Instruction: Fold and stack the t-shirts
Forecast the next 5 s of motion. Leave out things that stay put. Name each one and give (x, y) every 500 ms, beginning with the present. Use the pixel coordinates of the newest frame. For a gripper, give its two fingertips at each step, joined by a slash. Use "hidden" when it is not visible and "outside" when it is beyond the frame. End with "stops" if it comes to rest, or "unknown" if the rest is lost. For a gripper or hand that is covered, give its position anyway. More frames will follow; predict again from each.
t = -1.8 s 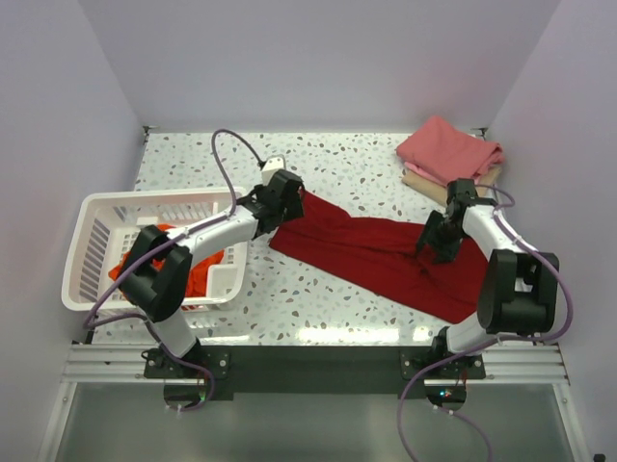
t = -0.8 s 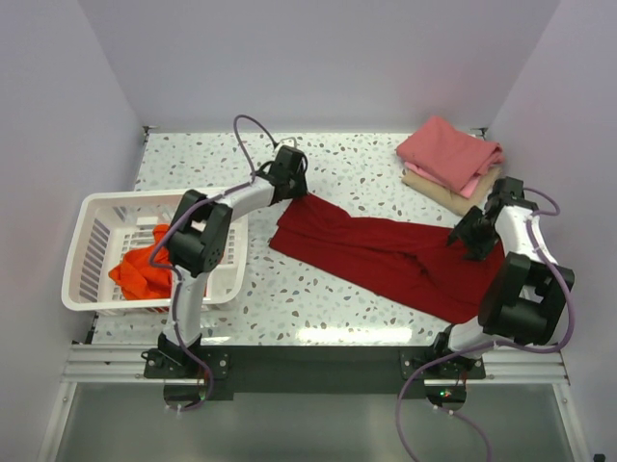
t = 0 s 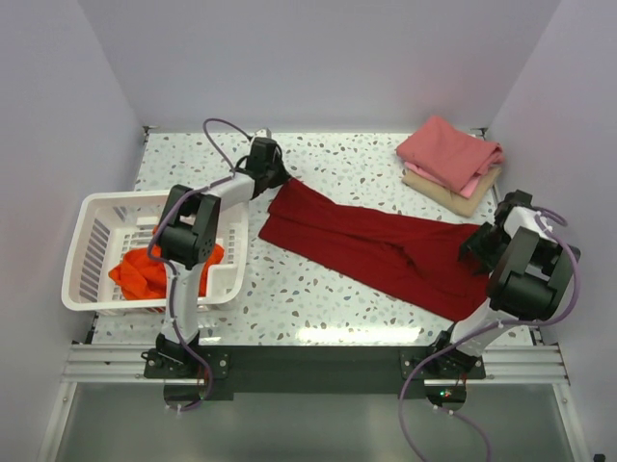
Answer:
robot's left gripper: (289, 176)/(289, 176) (288, 177)/(288, 177) (281, 179)/(281, 179) (284, 158)/(284, 158) (286, 158)/(286, 158) (283, 163)/(283, 163) (281, 164)/(281, 164) (279, 161)/(279, 161) (274, 159)/(290, 150) (308, 166)/(328, 162) (299, 164)/(322, 160)
robot's right gripper: (460, 260)/(473, 272) (460, 264)/(472, 276) (465, 268)/(478, 279) (490, 238)/(506, 252) (476, 225)/(490, 237) (458, 230)/(468, 239) (467, 237)/(467, 238) (471, 243)/(471, 243) (463, 231)/(480, 242) (455, 228)/(476, 240) (444, 240)/(464, 252)

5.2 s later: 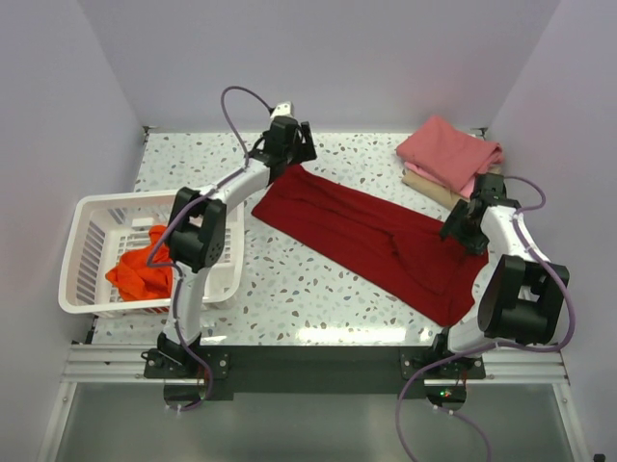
dark red t-shirt: (378, 242) (378, 242) (378, 242) (376, 243) (372, 241) (365, 239) (344, 237) (329, 238) stops
robot's left gripper: (289, 155)/(314, 150) (307, 152)/(330, 149) (300, 185)/(323, 180) (296, 186)/(319, 179) (289, 194)/(312, 188) (285, 223)/(309, 219) (280, 256)/(306, 255) (284, 280)/(310, 281) (308, 240)/(335, 241) (299, 254)/(325, 260) (291, 272)/(317, 277)
robot's right gripper: (444, 240)/(464, 252) (439, 251)/(458, 262) (432, 259)/(452, 270) (425, 261)/(445, 270) (424, 255)/(444, 263) (416, 238)/(435, 244) (386, 216)/(405, 220) (357, 183)/(376, 189) (342, 174)/(363, 180) (353, 190)/(375, 195) (355, 189)/(376, 194)

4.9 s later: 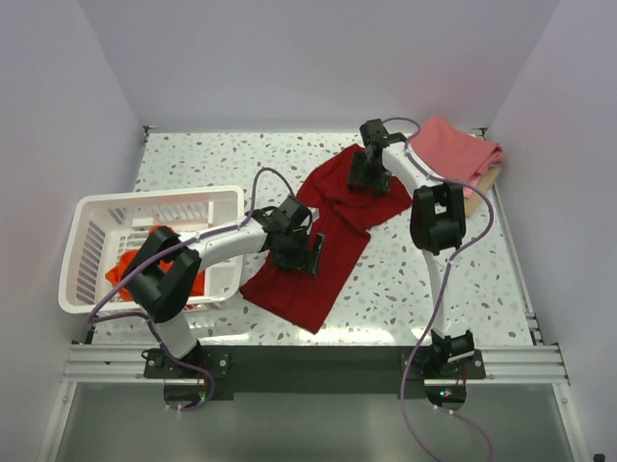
dark red t-shirt: (326, 239) (330, 238) (334, 228) stops
robot's left gripper: (291, 270)/(317, 275) (303, 286)/(329, 286) (323, 287)/(349, 287) (331, 256)/(357, 260) (284, 279)/(312, 284) (268, 297)/(292, 299) (271, 297)/(293, 296) (273, 301)/(295, 302) (273, 307)/(296, 307) (275, 310)/(296, 311) (290, 315)/(292, 315)
robot's right gripper: (354, 191)/(375, 196) (354, 169)/(375, 176) (340, 148)/(358, 157) (339, 151)/(361, 159) (345, 228)/(373, 232) (372, 303)/(395, 310) (374, 311)/(394, 319) (362, 316)/(381, 322) (364, 320)/(373, 322) (365, 320)/(369, 321) (366, 320)/(366, 320)

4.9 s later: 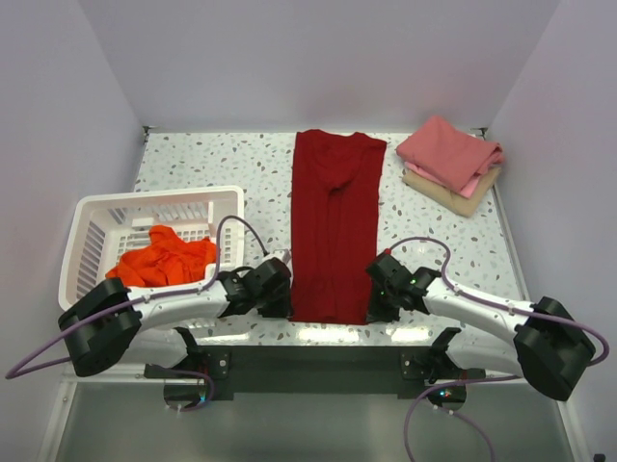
dark red t-shirt: (335, 226) (334, 230) (334, 224) (334, 213) (334, 203) (334, 196) stops
robot's left gripper: (288, 313)/(293, 313) (293, 324)/(293, 324) (307, 305)/(307, 305) (301, 272)/(301, 272) (302, 229)/(302, 229) (302, 192)/(302, 192) (285, 185)/(307, 177) (279, 220)/(303, 216) (278, 239)/(298, 238) (282, 244)/(296, 242) (290, 248)/(292, 248)
robot's right gripper: (366, 320)/(366, 320) (368, 320)/(368, 320) (361, 294)/(361, 294) (362, 270)/(362, 270) (363, 233)/(363, 233) (370, 205)/(370, 205) (361, 184)/(384, 190) (367, 220)/(390, 227) (367, 236)/(384, 242) (367, 241)/(380, 246) (372, 253)/(373, 253)

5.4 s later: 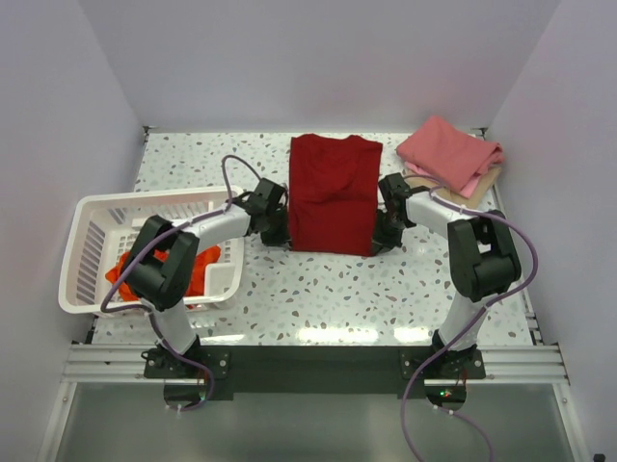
dark red t-shirt: (334, 194) (335, 202) (337, 212) (339, 228) (339, 235) (340, 242) (340, 238) (342, 228) (343, 221) stops
robot's left gripper: (290, 245)/(290, 245) (292, 252)/(292, 252) (294, 251)/(294, 251) (285, 267)/(285, 267) (281, 274)/(281, 274) (290, 248)/(290, 248) (295, 216)/(295, 216) (306, 184)/(306, 184) (280, 178)/(310, 174) (280, 204)/(308, 201) (285, 212)/(311, 208)
robot's right gripper: (375, 253)/(375, 253) (380, 258)/(380, 258) (381, 264)/(381, 264) (390, 278)/(390, 278) (393, 283)/(393, 283) (388, 264)/(388, 264) (390, 233)/(390, 233) (393, 199)/(393, 199) (382, 172)/(409, 186) (381, 212)/(406, 227) (381, 221)/(404, 236)

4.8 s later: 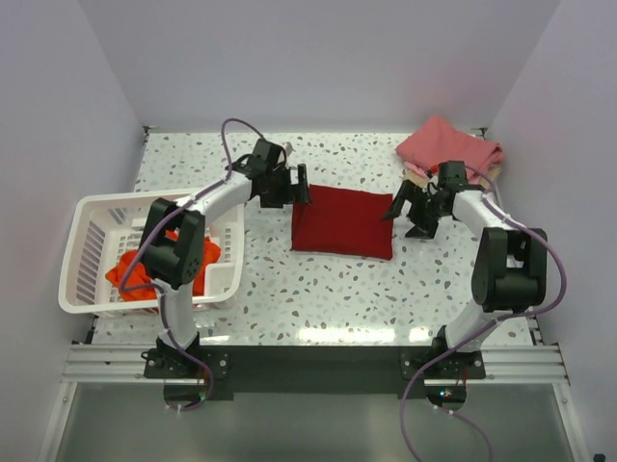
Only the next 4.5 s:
dark red t-shirt: (343, 221) (343, 221) (341, 222) (335, 222) (349, 197) (368, 168) (386, 138) (425, 116) (435, 109) (440, 121)
robot's left gripper: (283, 206)/(311, 203) (286, 216)/(311, 212) (298, 221)/(308, 219) (305, 226)/(310, 225) (296, 223)/(315, 219) (272, 215)/(293, 210) (273, 219)/(293, 215) (271, 225)/(291, 219) stops
robot's right gripper: (382, 219)/(405, 234) (379, 225)/(400, 239) (360, 221)/(380, 234) (340, 223)/(354, 229) (353, 223)/(355, 224) (359, 176)/(362, 177) (389, 135)/(392, 137) (438, 109)/(441, 111) (444, 102)/(446, 104) (450, 114)/(453, 115)

